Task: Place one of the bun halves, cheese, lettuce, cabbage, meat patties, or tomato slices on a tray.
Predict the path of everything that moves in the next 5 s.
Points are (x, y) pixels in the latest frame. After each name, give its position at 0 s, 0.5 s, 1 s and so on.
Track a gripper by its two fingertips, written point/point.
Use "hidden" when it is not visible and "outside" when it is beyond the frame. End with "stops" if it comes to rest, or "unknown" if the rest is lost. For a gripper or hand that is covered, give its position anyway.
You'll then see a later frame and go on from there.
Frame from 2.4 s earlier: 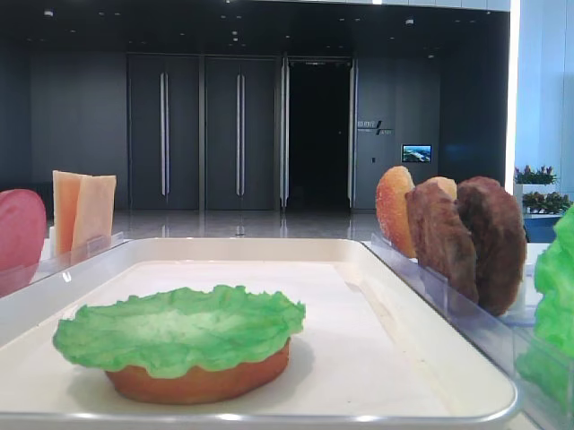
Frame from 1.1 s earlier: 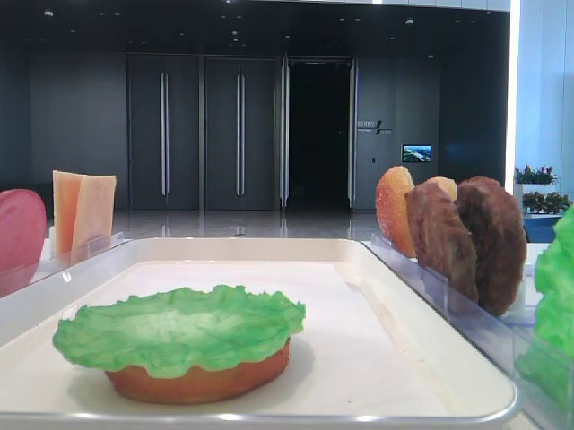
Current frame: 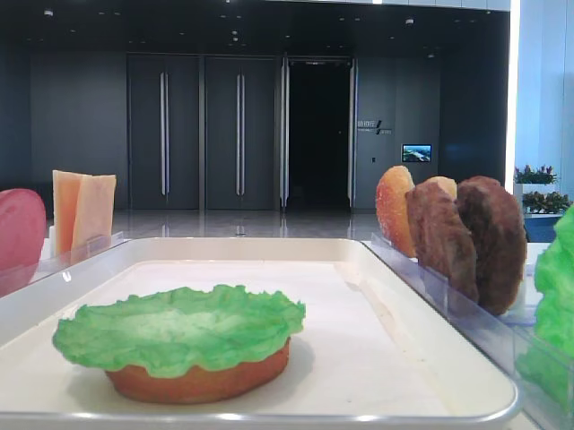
black robot gripper: outside outside outside outside (8, 132)/(0, 132) (55, 157)/(0, 157) (63, 178)/(0, 177) (69, 198)/(0, 197) (69, 216)/(1, 214) (45, 218)/(1, 216) (19, 219)/(0, 217)

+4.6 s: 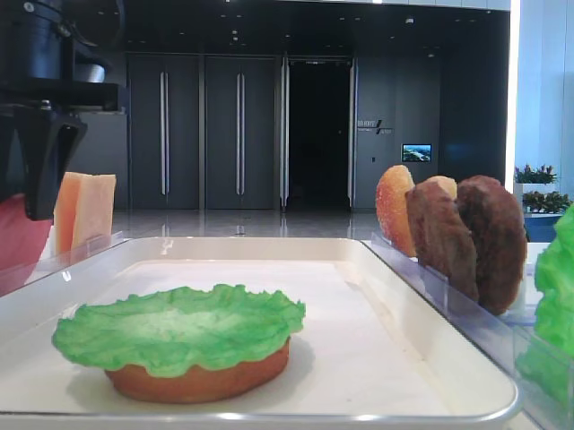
red tomato slice: (14, 246) (10, 245) (13, 185) (31, 91) (79, 123) (161, 219) (210, 238) (211, 257) (203, 264) (188, 288) (180, 313)
black robot gripper: (39, 219)/(0, 216) (11, 218)/(0, 216) (10, 150)/(0, 152) (15, 40)/(0, 53) (49, 63)/(31, 88) (130, 169)/(108, 199) (180, 196)/(159, 228) (180, 218)/(157, 250) (178, 221)/(149, 257) (185, 182)/(112, 252) (162, 130)/(81, 188)

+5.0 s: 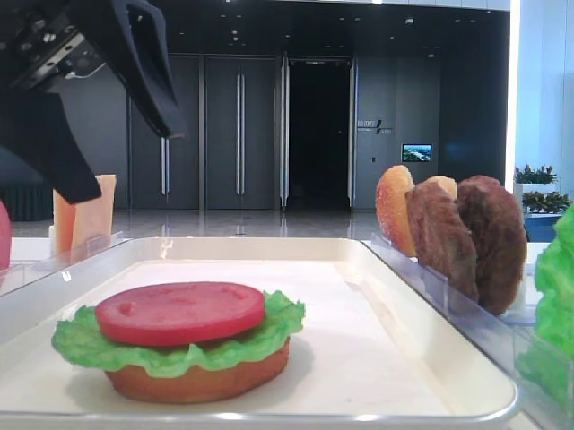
black robot gripper: (175, 133)/(88, 195) (15, 88)/(3, 102) outside outside outside outside outside outside outside outside outside

